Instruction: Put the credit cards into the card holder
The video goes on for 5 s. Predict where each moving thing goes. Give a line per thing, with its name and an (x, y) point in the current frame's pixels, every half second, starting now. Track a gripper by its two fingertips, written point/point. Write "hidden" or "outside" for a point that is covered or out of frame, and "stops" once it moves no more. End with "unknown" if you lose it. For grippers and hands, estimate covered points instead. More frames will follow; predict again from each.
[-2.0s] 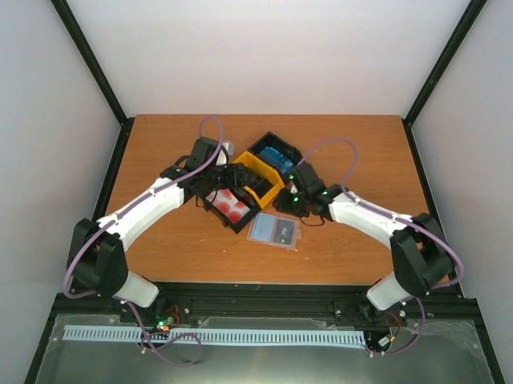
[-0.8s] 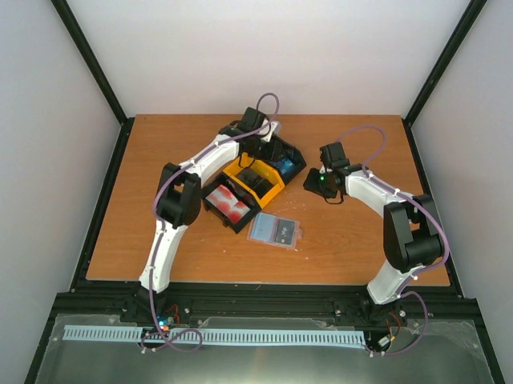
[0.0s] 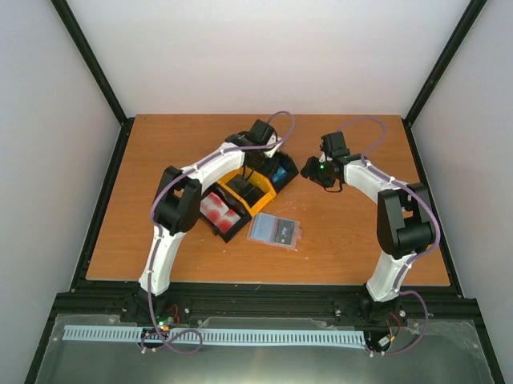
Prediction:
black and yellow three-bin tray: (245, 190) (238, 197) (233, 202) stops
blue credit card: (272, 170) (265, 177) (260, 182) (260, 182) (260, 182) (260, 182) (259, 181) (256, 179) stops
blue credit card: (272, 170) (265, 177) (260, 182) (260, 182) (260, 182) (260, 182) (259, 181) (256, 179) stops
robot's left gripper: (267, 168)/(275, 171) (258, 178)/(267, 180) (263, 180)/(268, 181) (263, 181)/(270, 183) (264, 182)/(271, 183) (267, 180)/(270, 181) (275, 186)/(279, 186) (274, 186)/(280, 186) (269, 172)/(281, 176) (269, 183)/(277, 186) (269, 183)/(273, 185)
robot's right gripper: (302, 173)/(313, 178) (296, 176)/(306, 182) (288, 189)/(296, 192) (282, 195)/(290, 197) stops

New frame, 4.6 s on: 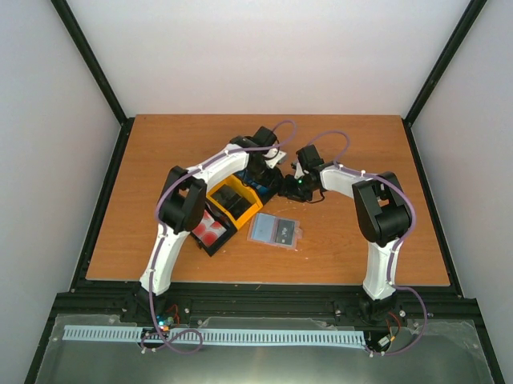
robot's left gripper: (271, 184)/(275, 186) (268, 182)/(271, 183) (263, 180)/(270, 182) (260, 177)/(267, 180) (256, 171)/(264, 174) (257, 174)/(266, 176) (257, 179)/(267, 181) (260, 179)/(275, 179) (259, 180)/(276, 183) (265, 186)/(278, 188) (261, 179)/(276, 181)

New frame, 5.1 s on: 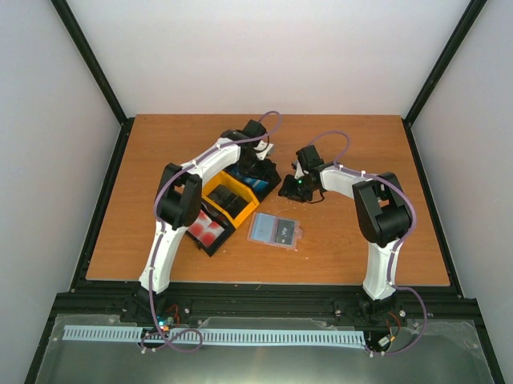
black and yellow three-bin tray: (228, 200) (228, 200) (228, 200) (228, 200) (228, 200) (223, 203) (218, 207) (215, 208) stops
blue credit card: (252, 178) (252, 178) (252, 178) (252, 178) (252, 178) (249, 181) (245, 185) (244, 187) stops
blue credit card: (252, 178) (252, 178) (252, 178) (252, 178) (252, 178) (249, 181) (245, 185) (244, 187) stops
robot's left gripper: (256, 177)/(273, 180) (253, 175)/(271, 179) (256, 177)/(273, 180) (261, 181)/(274, 184) (253, 163)/(270, 168) (248, 160)/(265, 164) (246, 175)/(256, 177) (234, 176)/(245, 180) (232, 176)/(243, 181) (240, 175)/(249, 179) (240, 178)/(251, 182)
robot's right gripper: (279, 195)/(287, 198) (279, 195)/(287, 198) (279, 195)/(287, 198) (279, 195)/(287, 198) (281, 193)/(290, 196) (282, 167)/(290, 169) (272, 178)/(280, 180) (268, 186)/(275, 187) (270, 188)/(278, 189) (265, 199)/(272, 200) (263, 201)/(271, 202)

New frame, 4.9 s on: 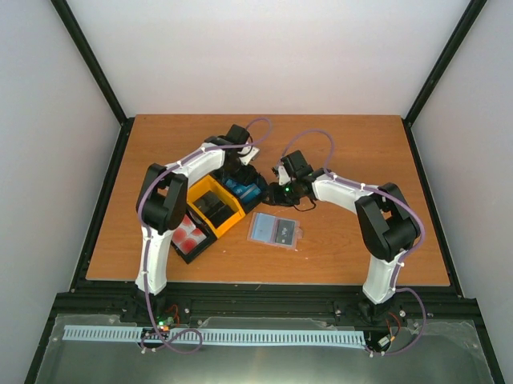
robot's left gripper: (239, 177)/(251, 182) (242, 181)/(251, 185) (240, 182)/(248, 185) (243, 185)/(249, 187) (246, 185)/(246, 185) (244, 183)/(249, 185) (242, 185)/(249, 187) (247, 187)/(249, 188) (251, 187)/(252, 187) (252, 193)/(256, 194) (254, 194)/(254, 194)

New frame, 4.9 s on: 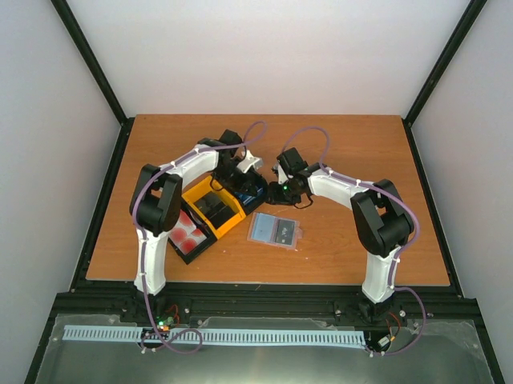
blue credit card: (246, 190) (248, 188) (245, 179) (241, 170) (238, 162) (242, 156) (245, 153) (244, 151) (244, 152) (243, 153) (239, 154)
blue credit card: (246, 190) (248, 188) (245, 179) (241, 170) (237, 162) (241, 156) (244, 153) (244, 151) (243, 152) (242, 153) (238, 155)
robot's left gripper: (254, 194)/(256, 195) (250, 184)/(251, 184) (235, 162)/(236, 162) (236, 158)/(236, 158) (229, 157)/(230, 157) (225, 162)/(230, 158) (227, 166)/(230, 163) (229, 165)/(230, 164) stops
robot's right gripper: (266, 202)/(275, 202) (267, 202)/(276, 202) (256, 178)/(268, 182) (241, 164)/(249, 171) (239, 160)/(239, 160) (243, 154)/(243, 154) (246, 151)/(246, 151) (246, 150)/(246, 150) (245, 150)/(245, 150) (243, 151)/(243, 151) (235, 156)/(235, 156)

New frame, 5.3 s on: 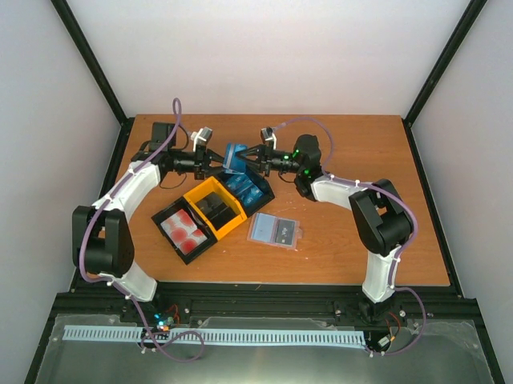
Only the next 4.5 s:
blue credit card: (236, 158) (237, 160) (246, 164) (267, 170) (283, 178) (287, 188) (288, 188) (282, 211) (283, 228) (287, 236)
blue credit card: (234, 158) (235, 159) (227, 155) (238, 167) (246, 176) (246, 180) (244, 188) stops
robot's left gripper: (232, 166)/(232, 165) (231, 166)/(231, 165) (224, 162)/(224, 162) (231, 169)/(232, 169) (241, 179)/(241, 179) (240, 186)/(241, 186) (233, 185)/(243, 187) (241, 195)/(258, 196) (248, 219)/(259, 213) (248, 230)/(263, 226)
robot's right gripper: (235, 157)/(235, 157) (239, 159)/(239, 160) (247, 162)/(247, 163) (262, 168)/(262, 168) (284, 178)/(285, 178) (288, 186)/(288, 186) (288, 186)/(288, 186) (282, 211)/(282, 211) (286, 223)/(286, 223) (292, 236)/(292, 236)

